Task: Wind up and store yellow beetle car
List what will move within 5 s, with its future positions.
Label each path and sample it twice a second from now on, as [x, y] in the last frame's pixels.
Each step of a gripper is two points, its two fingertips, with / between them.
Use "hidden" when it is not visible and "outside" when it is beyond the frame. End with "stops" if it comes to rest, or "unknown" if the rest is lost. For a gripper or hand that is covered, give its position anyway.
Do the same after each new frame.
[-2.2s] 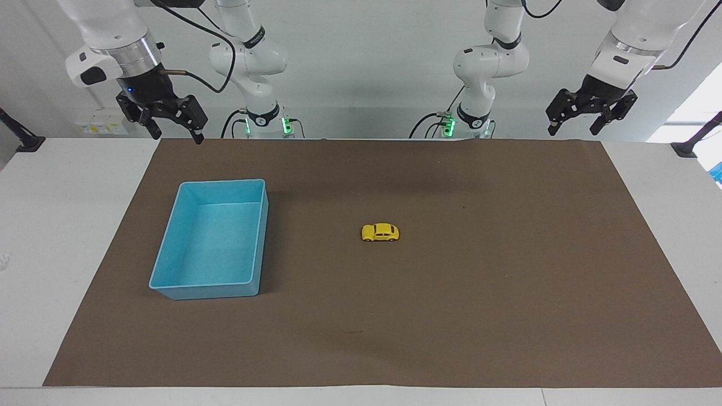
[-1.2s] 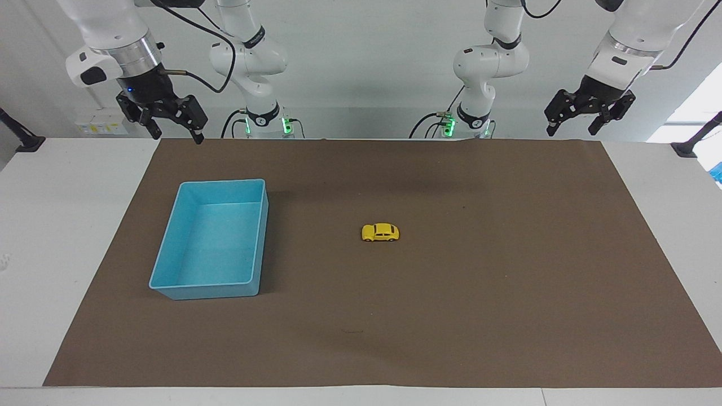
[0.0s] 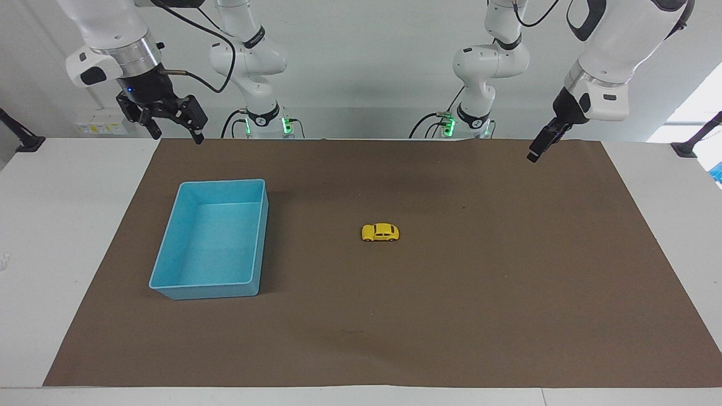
robot's left gripper: [532, 160]/[552, 141] [513, 172]/[527, 149] [506, 186]/[508, 159] [494, 199]/[493, 171] [459, 214]/[460, 185] [428, 229]/[425, 201] [408, 238]/[403, 210] [385, 243]/[382, 216] [384, 248]/[381, 222] [382, 245]/[380, 229] [383, 243]/[381, 231]

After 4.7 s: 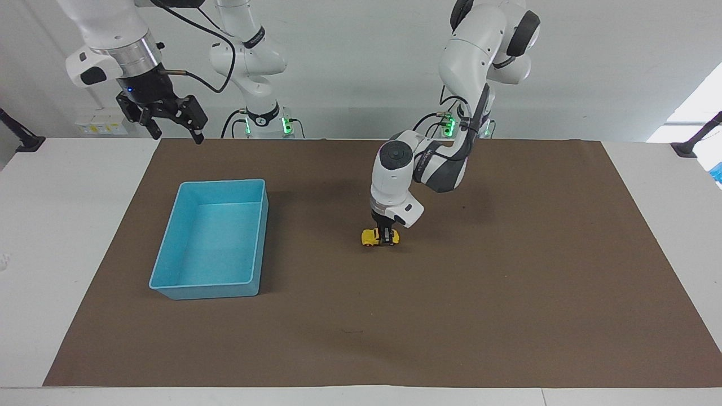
yellow beetle toy car: [380, 237] [390, 238] [409, 239] [417, 240] [373, 243] [307, 248] [283, 250] stops
robot's left gripper: [382, 243]/[380, 231] [388, 244]/[386, 231] [411, 246]/[408, 233] [425, 248]/[422, 234] [429, 246]/[423, 220] [431, 248]/[425, 221] [439, 249]/[431, 221] [451, 242]/[447, 215] [481, 238]/[488, 213] [523, 238]/[539, 217] [549, 218]/[579, 206]
robot's right gripper: [159, 136]/[198, 141] [159, 136]/[198, 141] [159, 136]/[198, 141] [159, 136]/[198, 141] [159, 136]/[198, 141] [159, 136]/[198, 141] [158, 136]/[197, 141] [160, 138]/[203, 134] [175, 141]/[216, 125] [192, 146]/[224, 121] [214, 151]/[232, 123]

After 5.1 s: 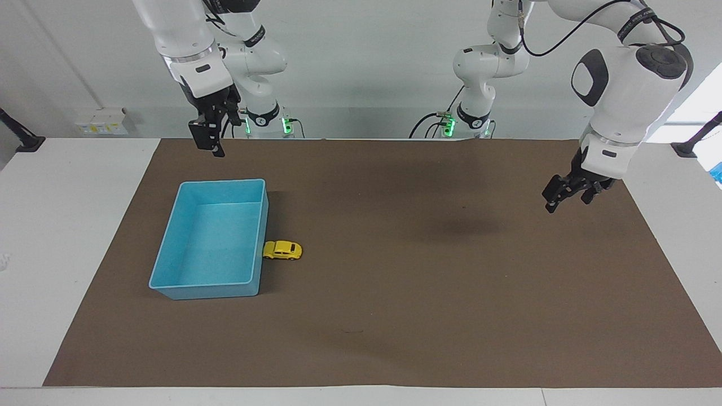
robot's left gripper: [550, 211]/[583, 202] [536, 176]/[575, 176] [524, 171]/[564, 172] [538, 153]/[579, 153] [541, 151]/[582, 152] stops
robot's right gripper: [219, 154]/[235, 126] [235, 184]/[245, 154] [251, 204]/[257, 174] [257, 217]/[262, 188] [263, 232]/[267, 203] [271, 245]/[274, 217] [281, 255]/[283, 227] [284, 264]/[286, 237] [284, 262]/[284, 244] [284, 260]/[285, 247] [298, 259]/[299, 246]

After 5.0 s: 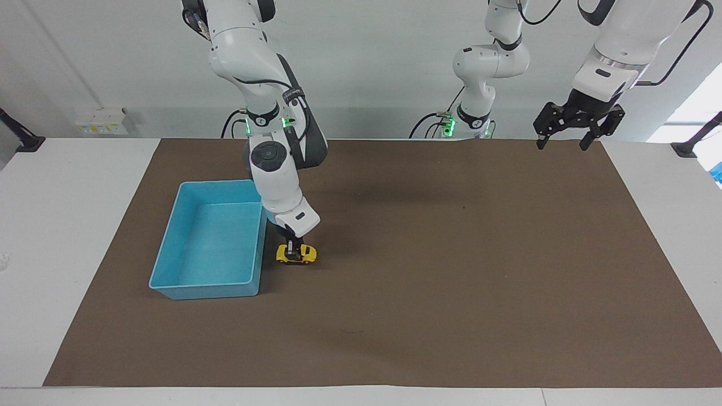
yellow beetle toy car: [296, 254] [293, 250] [286, 241] [276, 235] [257, 235] [235, 235] [225, 231] [219, 232] [220, 236] stops
robot's right gripper: [298, 259]/[299, 246] [295, 256]/[297, 242] [288, 246]/[290, 233] [277, 241]/[280, 227] [257, 240]/[261, 226] [233, 241]/[237, 226] [224, 237]/[227, 223] [218, 238]/[221, 225] [220, 241]/[223, 228] stops

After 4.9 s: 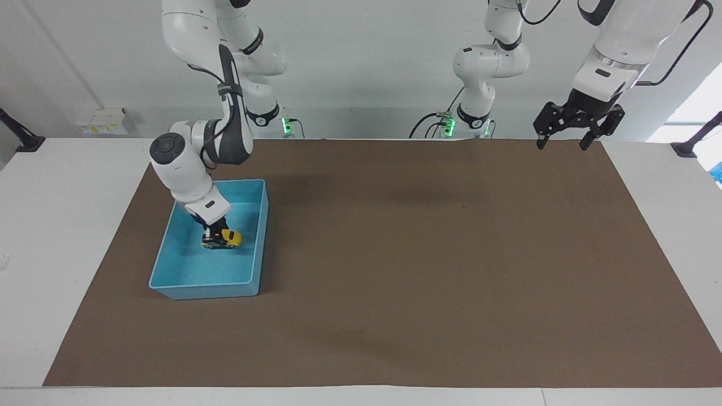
robot's right gripper: [222, 244]/[224, 231] [222, 243]/[224, 231] [222, 244]/[225, 230] [220, 249]/[224, 222] [217, 249]/[221, 222] [207, 244]/[213, 216] [202, 241]/[208, 212] [197, 234]/[204, 205] [191, 225]/[199, 196] [176, 212]/[187, 185] [170, 205]/[186, 178]

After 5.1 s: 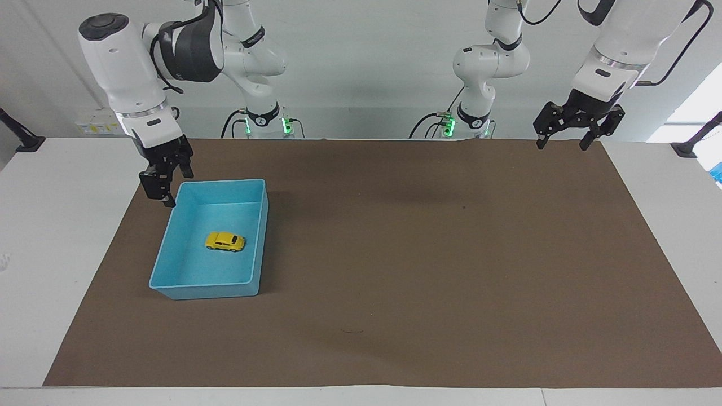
robot's right gripper: [171, 205]/[188, 178] [177, 198]/[203, 173] [179, 190]/[212, 168] [167, 173]/[209, 159] [160, 161]/[204, 155] [156, 154]/[199, 152] [165, 153]/[206, 150] [159, 150]/[200, 147] stops

